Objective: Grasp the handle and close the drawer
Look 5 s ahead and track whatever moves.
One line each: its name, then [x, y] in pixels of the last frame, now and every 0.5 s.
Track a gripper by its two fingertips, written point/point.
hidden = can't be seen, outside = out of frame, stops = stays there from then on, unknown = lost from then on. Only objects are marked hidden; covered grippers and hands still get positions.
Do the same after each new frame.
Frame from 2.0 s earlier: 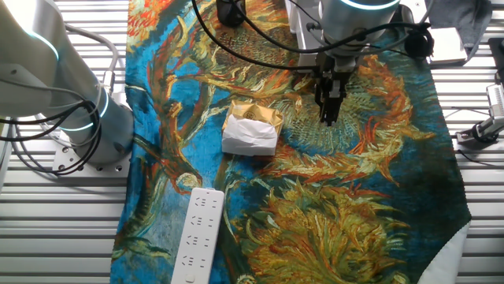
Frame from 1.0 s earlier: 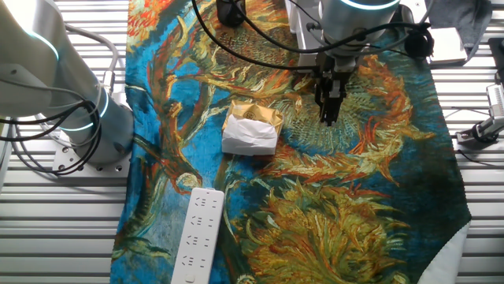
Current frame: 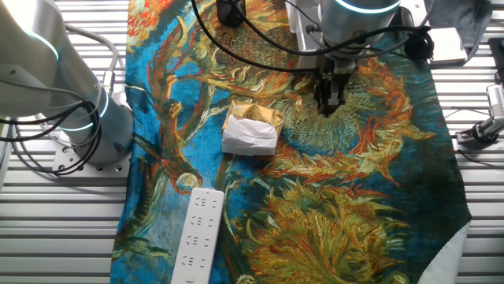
gripper: [320, 92]/[322, 113] [321, 102]/[321, 104] [321, 103]/[321, 103] [321, 103]/[321, 103] [321, 103]/[321, 103] [321, 103]/[321, 103] [321, 103]/[321, 103] [321, 103]/[321, 103] [320, 103]/[320, 103] [323, 101]/[323, 101] [346, 96]/[346, 96]

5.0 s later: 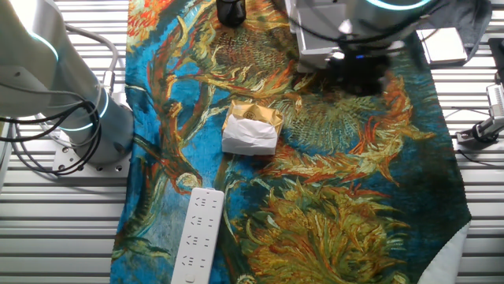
gripper: [346, 96]/[346, 96] [375, 89]/[375, 89] [376, 80]/[377, 80] [361, 70]/[376, 73] [345, 71]/[370, 76] [342, 75]/[366, 80] [341, 77]/[365, 81] [340, 77]/[364, 81] [340, 78]/[365, 81] [341, 79]/[365, 80] [333, 80]/[356, 81]

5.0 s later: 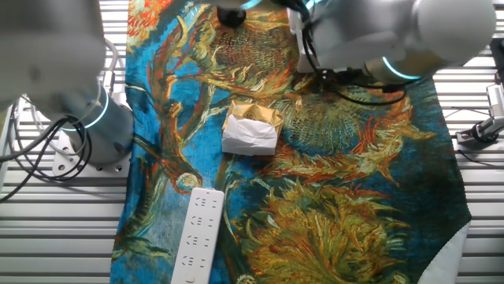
gripper: [333, 80]/[356, 81] [327, 75]/[350, 77] [323, 70]/[346, 73] [325, 66]/[347, 69] [325, 66]/[347, 69] [329, 67]/[344, 69] stops

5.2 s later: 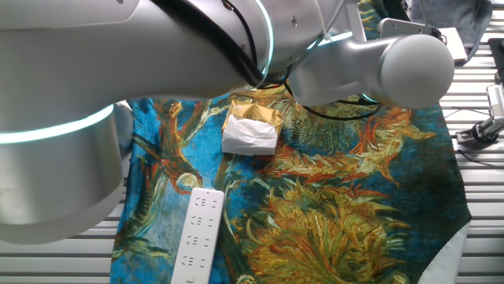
white plastic drawer with black knob: [331, 38] [331, 38] [331, 38] [331, 37] [331, 37] [331, 36] [330, 34] [330, 31] [329, 27] [328, 23] [328, 20]
gripper: [330, 70]/[341, 72] [332, 69]/[340, 71] [332, 67]/[340, 68] [333, 65]/[341, 66] [333, 63]/[341, 65] [333, 62]/[341, 63] [334, 59]/[342, 61] [334, 56]/[342, 57] [334, 53]/[342, 55] [333, 50]/[341, 52] [332, 45]/[339, 47]

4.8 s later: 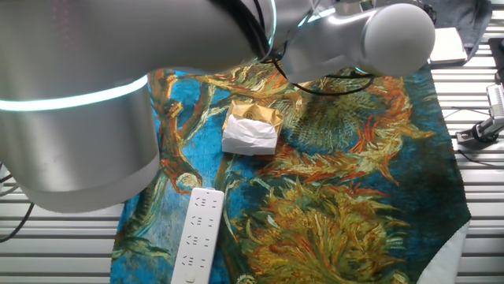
gripper: [332, 47]/[339, 49] [331, 42]/[339, 44] [330, 37]/[337, 39] [331, 36]/[335, 37] [333, 36]/[333, 36] [330, 36]/[336, 37] [329, 38]/[337, 39] [329, 42]/[336, 43] stops

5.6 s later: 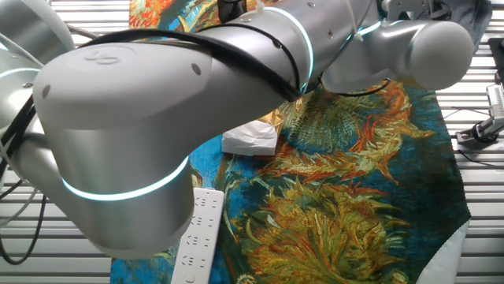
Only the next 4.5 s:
gripper: [327, 42]/[337, 42] [326, 42]/[340, 41] [325, 42]/[340, 41] [326, 41]/[340, 40] [327, 39]/[341, 38] [328, 36]/[342, 36] [328, 34]/[342, 34] [332, 33]/[339, 33] stops

